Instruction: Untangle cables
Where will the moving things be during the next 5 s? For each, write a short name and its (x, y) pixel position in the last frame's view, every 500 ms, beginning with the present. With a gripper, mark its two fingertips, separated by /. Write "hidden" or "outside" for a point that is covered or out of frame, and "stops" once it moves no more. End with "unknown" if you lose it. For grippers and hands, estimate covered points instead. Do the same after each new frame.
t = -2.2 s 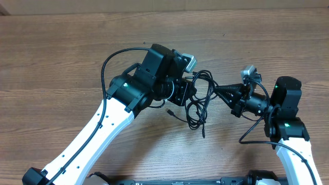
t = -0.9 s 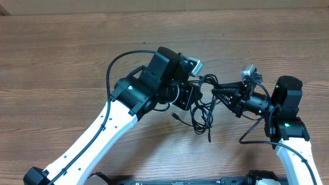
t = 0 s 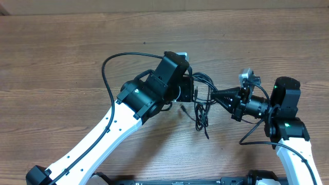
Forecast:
tangled black cable bundle: (202, 101) (195, 98) (182, 100) (196, 103) (210, 105) (209, 106) (200, 100) (185, 97) (181, 98) (184, 97) (186, 97)
robot's left gripper: (188, 83)/(188, 83) (177, 82)/(177, 82) (179, 86)/(179, 86) (193, 88)/(193, 88) (202, 95)/(202, 95) (202, 95)/(202, 95) (181, 82)/(181, 82) (170, 86)/(170, 86) (174, 87)/(174, 87) stops
robot's right gripper: (212, 95)/(212, 95) (211, 97)/(211, 97) (212, 93)/(219, 87) (211, 95)/(217, 87) (212, 94)/(219, 85) (216, 89)/(216, 89) (215, 92)/(215, 92) (218, 90)/(218, 90) (214, 91)/(230, 86) (213, 97)/(229, 93) (213, 97)/(229, 93)

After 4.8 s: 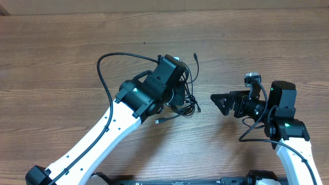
tangled black cable bundle: (186, 97) (186, 97) (187, 97) (187, 97) (187, 97) (187, 97) (187, 97) (187, 97) (187, 97) (188, 96) (191, 86)
robot's left gripper: (175, 88)/(175, 88) (176, 90)/(176, 90) (176, 91)/(176, 91) (175, 91)/(176, 91) (176, 91)/(176, 91) (176, 91)/(176, 91) (176, 91)/(176, 91) (176, 91)/(176, 91) (176, 90)/(177, 90) (179, 92)/(179, 92) (182, 78)/(182, 78)
robot's right gripper: (213, 97)/(229, 93) (212, 97)/(228, 93) (212, 97)/(228, 93) (212, 97)/(228, 93) (212, 97)/(228, 93) (212, 97)/(228, 93) (212, 97)/(228, 93) (212, 97)/(228, 93) (212, 97)/(228, 93) (213, 94)/(228, 92) (216, 81)/(229, 79)

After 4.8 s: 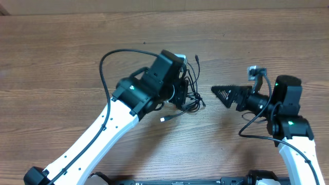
tangled black cable bundle: (190, 92) (193, 73) (200, 71) (200, 71) (197, 72) (196, 73) (198, 79) (193, 85) (195, 81) (192, 84) (190, 86)
robot's left gripper: (181, 85)/(181, 85) (184, 62)/(184, 62) (192, 57)/(192, 57) (194, 57)/(194, 57) (194, 57)/(195, 57) (197, 57)/(198, 57) (200, 57)/(200, 57) (167, 59)/(195, 62) (165, 64)/(193, 74) (185, 67)/(201, 81) (198, 72)/(205, 78)
robot's right gripper: (214, 88)/(225, 87) (217, 81)/(235, 74) (217, 86)/(233, 70) (213, 86)/(220, 73) (209, 85)/(211, 78) (204, 90)/(209, 76) (207, 83)/(208, 82) (207, 82)/(208, 82) (208, 76)/(208, 76) (204, 72)/(205, 72) (203, 77)/(203, 76)

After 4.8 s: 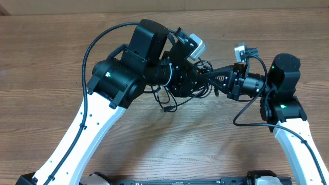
tangled black cable bundle: (190, 86) (191, 86) (191, 85) (192, 84) (192, 84) (192, 87) (189, 88) (186, 90) (187, 94) (186, 93) (183, 91)
robot's left gripper: (196, 69)/(206, 79) (197, 73)/(204, 80) (200, 73)/(206, 77) (202, 72)/(205, 74) (203, 72)/(203, 72) (202, 71)/(202, 71) (188, 68)/(188, 68) (191, 76)/(191, 76) (193, 77)/(193, 77) (194, 76)/(194, 76) (198, 73)/(198, 73)
robot's right gripper: (203, 75)/(203, 75) (203, 77)/(203, 76) (204, 75)/(204, 75) (204, 74)/(204, 74) (204, 74)/(204, 74) (204, 75)/(206, 67) (203, 83)/(204, 68) (202, 85)/(205, 66) (203, 77)/(204, 73) (203, 77)/(203, 75) (203, 77)/(203, 77)

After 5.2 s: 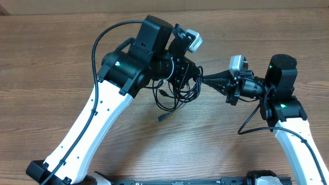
tangled black cable bundle: (182, 91) (189, 83) (187, 88) (188, 90) (189, 90) (190, 87) (190, 86) (188, 84) (187, 83) (184, 84) (188, 86)
robot's left gripper: (197, 70)/(197, 70) (199, 57)/(199, 57) (195, 66)/(195, 67) (197, 68)/(197, 68) (198, 69)/(198, 69) (201, 70)/(201, 70) (201, 71)/(202, 71) (202, 68)/(202, 68) (190, 51)/(191, 51) (190, 64)/(190, 64) (199, 72)/(199, 72)
robot's right gripper: (203, 80)/(203, 80) (202, 88)/(202, 87) (201, 89)/(207, 70) (201, 87)/(205, 71) (201, 88)/(205, 72) (204, 79)/(204, 79) (203, 80)/(204, 79) (204, 79)/(204, 79) (203, 83)/(203, 83) (201, 88)/(206, 69) (202, 81)/(205, 71)

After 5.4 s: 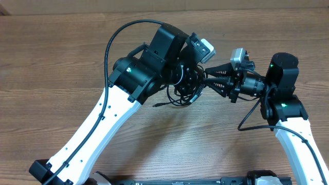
tangled black cable bundle: (188, 88) (188, 90) (189, 90) (197, 82) (206, 73) (205, 80) (205, 83) (203, 94) (205, 99) stops
robot's left gripper: (200, 74)/(200, 74) (202, 77)/(202, 77) (204, 76)/(204, 77) (204, 78)/(204, 78) (203, 79)/(207, 85) (195, 71)/(210, 90) (195, 72)/(209, 88) (197, 72)/(215, 92) (197, 73)/(214, 92) (185, 70)/(207, 88) (184, 70)/(206, 87)
robot's right gripper: (203, 79)/(205, 72) (203, 77)/(205, 73) (204, 75)/(204, 75) (211, 64)/(211, 64) (220, 52)/(220, 52) (212, 58)/(212, 58) (209, 60)/(209, 60) (210, 57)/(210, 57) (210, 57)/(210, 57) (217, 70)/(231, 68) (214, 87)/(226, 81)

